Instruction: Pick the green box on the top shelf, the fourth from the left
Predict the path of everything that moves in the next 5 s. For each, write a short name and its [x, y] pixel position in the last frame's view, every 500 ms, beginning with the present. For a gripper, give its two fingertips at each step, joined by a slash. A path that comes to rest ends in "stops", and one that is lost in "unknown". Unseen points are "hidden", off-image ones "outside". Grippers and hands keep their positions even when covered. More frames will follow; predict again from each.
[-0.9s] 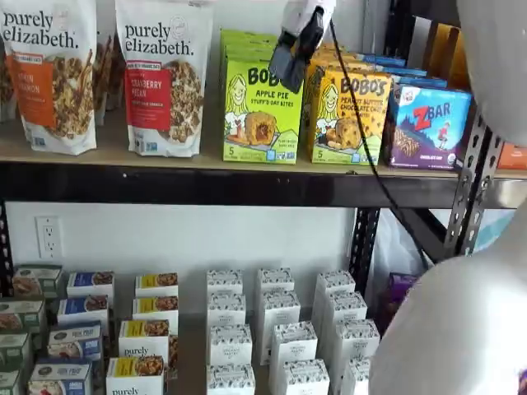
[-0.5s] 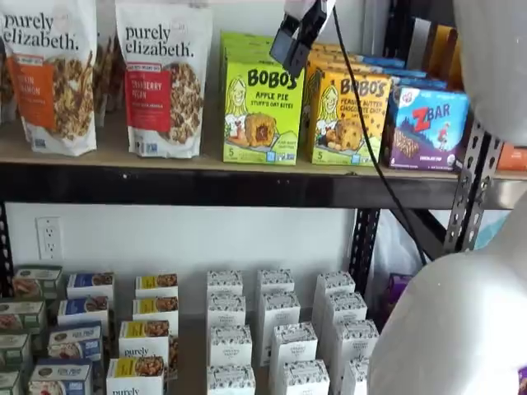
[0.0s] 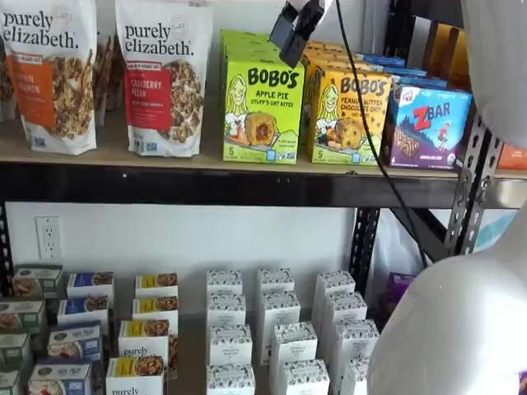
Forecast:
white gripper with black fingers: [288, 65]/[275, 44] [284, 64]/[276, 38] [286, 71]/[279, 44] [287, 75]/[280, 49] [287, 77]/[279, 53] [288, 84]/[279, 56] [288, 90]/[280, 60] [288, 95]/[280, 64] [289, 98]/[280, 66] stops

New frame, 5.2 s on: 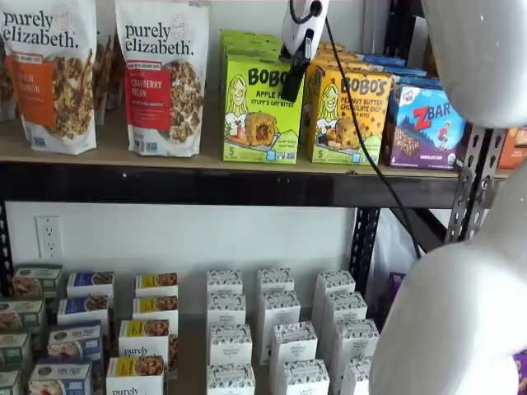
green Bobo's apple pie box: [263, 110] [263, 110] [263, 110] [262, 109] [262, 108] [264, 107] [266, 106] [272, 109] [278, 112] [286, 119] [291, 123]
white gripper with black fingers: [288, 100]/[282, 70] [287, 100]/[282, 72] [285, 100]/[282, 79] [283, 100]/[280, 86] [284, 98]/[280, 84] [285, 97]/[282, 83] [289, 95]/[285, 81] [294, 98]/[291, 84] [301, 102]/[296, 87] [309, 108]/[304, 93] [314, 112]/[309, 96]

